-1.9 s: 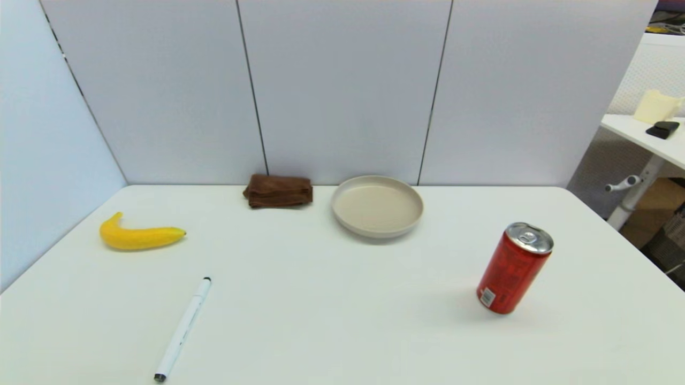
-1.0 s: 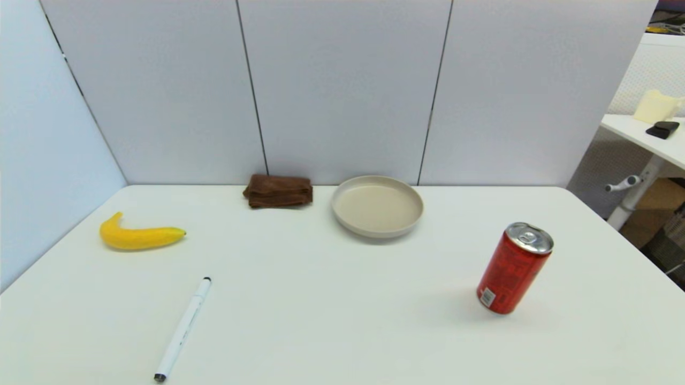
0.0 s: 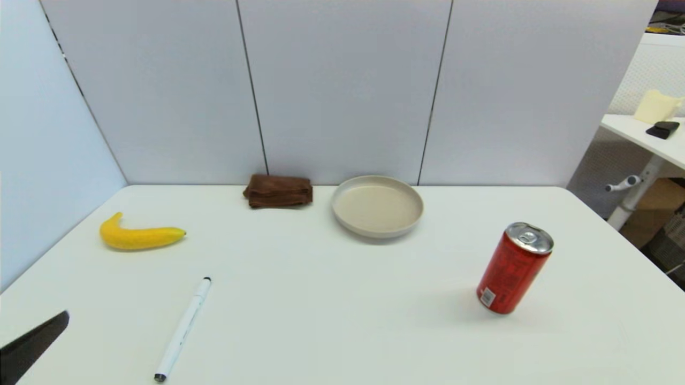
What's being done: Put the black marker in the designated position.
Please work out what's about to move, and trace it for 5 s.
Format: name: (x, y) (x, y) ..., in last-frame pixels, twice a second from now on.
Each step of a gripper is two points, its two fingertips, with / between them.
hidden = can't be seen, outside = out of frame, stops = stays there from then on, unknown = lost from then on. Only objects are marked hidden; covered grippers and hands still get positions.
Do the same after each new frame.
white marker with black ends: (184, 328) (184, 328) (184, 328) (184, 328) (184, 328) (184, 328) (181, 328) (193, 310) (245, 255) (309, 214) (364, 204)
robot's left gripper: outside/(68, 312) (127, 236)/(187, 253) (164, 268)/(218, 285) (161, 297)/(216, 309) (160, 306)/(215, 319) (164, 308)/(214, 321) (186, 315)/(195, 317) (193, 306)/(198, 307) (251, 242)/(256, 244) (319, 199)/(323, 203) (375, 192)/(379, 196)

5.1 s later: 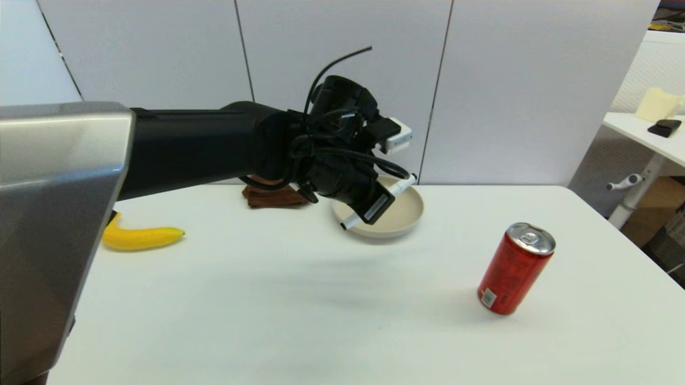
white marker with black ends: (379, 201) (404, 207) (429, 213) (453, 219) (458, 229) (458, 233) (457, 235) (457, 236) (456, 237) (456, 240) (457, 247)
robot's left gripper: (385, 194)/(389, 198) (420, 200)/(424, 204) (452, 202)/(456, 206) (461, 213)/(465, 218) (465, 225)/(469, 229) (467, 225)/(470, 229) (466, 228)/(470, 232) (466, 229)/(469, 233) stops

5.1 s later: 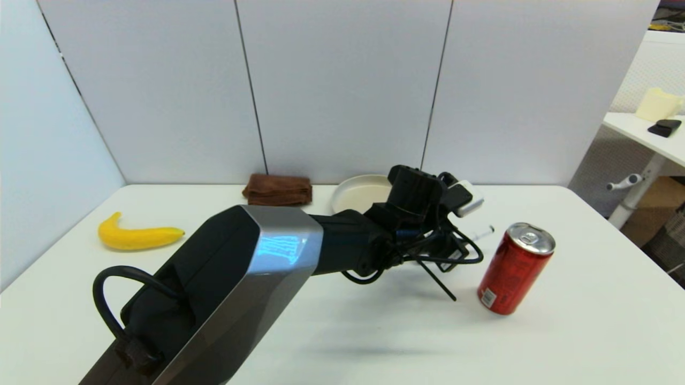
white marker with black ends: (457, 248) (464, 274) stops
robot's left gripper: (462, 227)/(473, 240) (454, 216)/(480, 247) (412, 172)/(443, 203) (352, 127)/(390, 165) (168, 150)/(217, 206) outside/(47, 352) outside/(21, 364) outside/(42, 354) outside outside outside

